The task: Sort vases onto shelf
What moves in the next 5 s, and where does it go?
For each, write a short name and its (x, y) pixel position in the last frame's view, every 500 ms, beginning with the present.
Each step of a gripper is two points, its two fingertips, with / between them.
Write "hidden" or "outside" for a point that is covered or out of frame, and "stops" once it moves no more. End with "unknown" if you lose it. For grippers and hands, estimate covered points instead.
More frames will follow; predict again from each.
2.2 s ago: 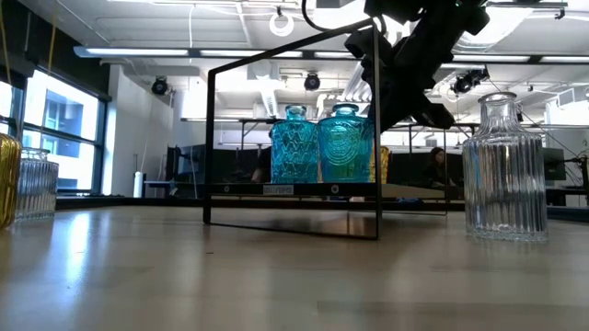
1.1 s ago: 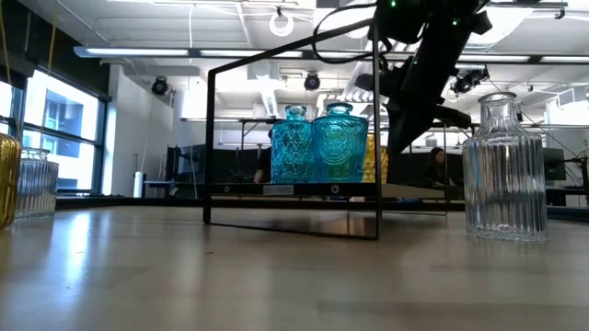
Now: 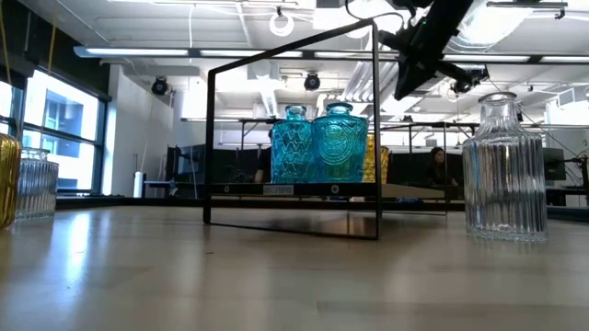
robot's right gripper: (396, 99)/(396, 99) (384, 109)/(384, 109) (391, 117)/(391, 117) (409, 60)/(409, 60) (480, 23)/(482, 26) (499, 25)/(512, 61) (494, 59)/(509, 86) (502, 84)/(513, 104) (488, 117)/(502, 132) (480, 122)/(493, 135) (491, 124)/(496, 130)

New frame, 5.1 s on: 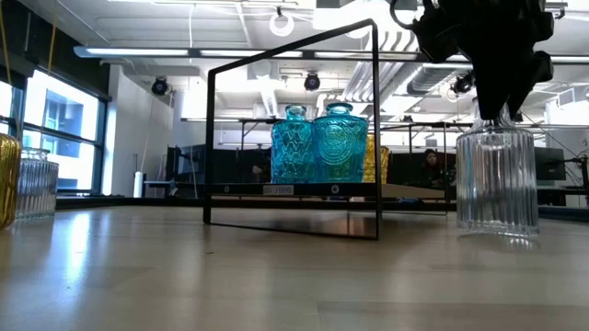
clear ribbed glass vase: (497, 165) (518, 156) (481, 135) (441, 126) (422, 121) (417, 131) (410, 143) (401, 153) (396, 157) stops
robot's right gripper: (491, 124)/(497, 130) (512, 117)/(516, 122) (477, 97)/(481, 99) (435, 101)/(439, 102) (425, 96)/(430, 97) (418, 106)/(423, 108) (411, 122)/(415, 123) (401, 131)/(406, 133) (392, 135)/(397, 137) stops

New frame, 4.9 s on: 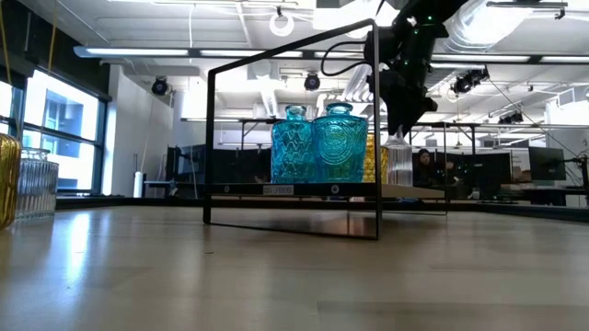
robot's left gripper: outside outside outside outside (160, 1)/outside (164, 9)/(167, 6) (163, 9)/(167, 7) (163, 9)/(167, 7) (162, 10)/(166, 8) (162, 11)/(165, 9) (99, 26)/(97, 21)
robot's right gripper: (391, 134)/(398, 137) (385, 132)/(392, 136) (377, 110)/(384, 114) (391, 59)/(398, 64) (425, 50)/(437, 55) (439, 17)/(454, 28) (420, 11)/(435, 24) (418, 10)/(433, 24) (418, 10)/(433, 24) (352, 18)/(366, 31) (352, 22)/(364, 33)

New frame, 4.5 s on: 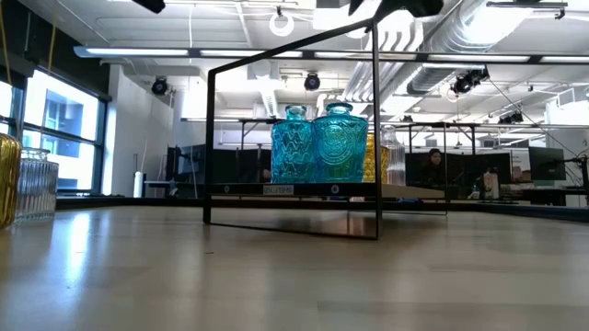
robot's left gripper: (162, 11)/(165, 9) (99, 26)/(97, 21) (21, 34)/(13, 27) outside outside outside outside outside outside outside outside
robot's right gripper: (352, 18)/(366, 31) (352, 22)/(364, 33) (350, 8)/(361, 21) outside/(363, 14) outside/(363, 14) outside/(363, 13) outside/(364, 13) outside/(365, 12) stops

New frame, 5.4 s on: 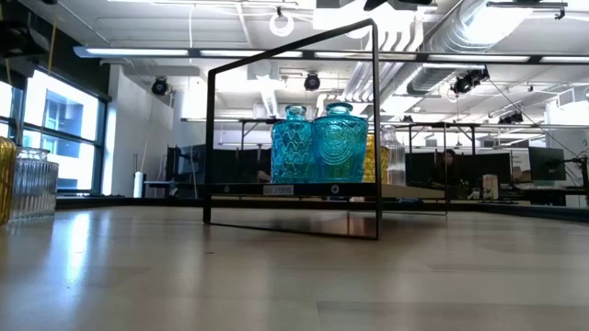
yellow ribbed glass vase: (2, 175) (0, 173) (1, 175) (0, 174) (37, 132) (84, 80) (136, 47) (215, 39) (287, 44) (339, 42) (360, 66)
robot's left gripper: outside outside outside outside outside (37, 54)/(32, 51) (128, 19)/(126, 17) outside (278, 14)/(279, 13) (337, 10)/(337, 8) (349, 38)/(349, 36)
robot's right gripper: outside/(367, 8) outside/(367, 8) outside/(366, 8) outside/(366, 8) outside/(366, 8) outside/(366, 8) outside/(366, 8) outside/(368, 9) (454, 17)/(458, 27) (509, 33)/(514, 42) (534, 32)/(538, 41)

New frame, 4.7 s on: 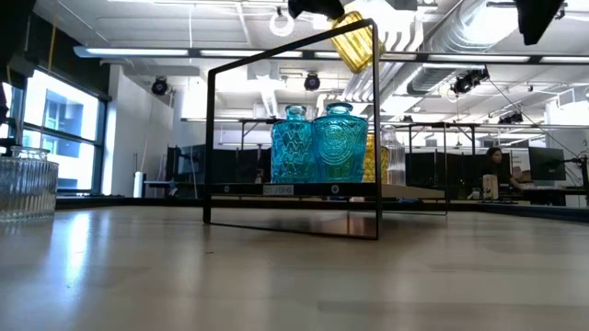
yellow ribbed glass vase: (355, 40) (364, 84) (371, 93) (376, 112) (373, 135) (363, 145) (355, 150) (355, 151) (353, 151) stops
robot's left gripper: (341, 16)/(341, 14) (353, 57)/(354, 55) (369, 71)/(370, 70) (364, 89)/(365, 87) (365, 114)/(366, 113) (359, 121)/(359, 120) (353, 124)/(353, 124) (355, 123)/(356, 122) (357, 121)/(358, 119) (365, 116)/(366, 114) (370, 46)/(371, 42)
robot's right gripper: (528, 34)/(533, 42) (533, 32)/(537, 41) (530, 32)/(534, 41) (526, 32)/(530, 41) (523, 31)/(527, 41) (523, 31)/(527, 41) (523, 31)/(527, 41) (521, 30)/(525, 40) (521, 30)/(525, 40) (521, 30)/(524, 40) (469, 33)/(476, 43)

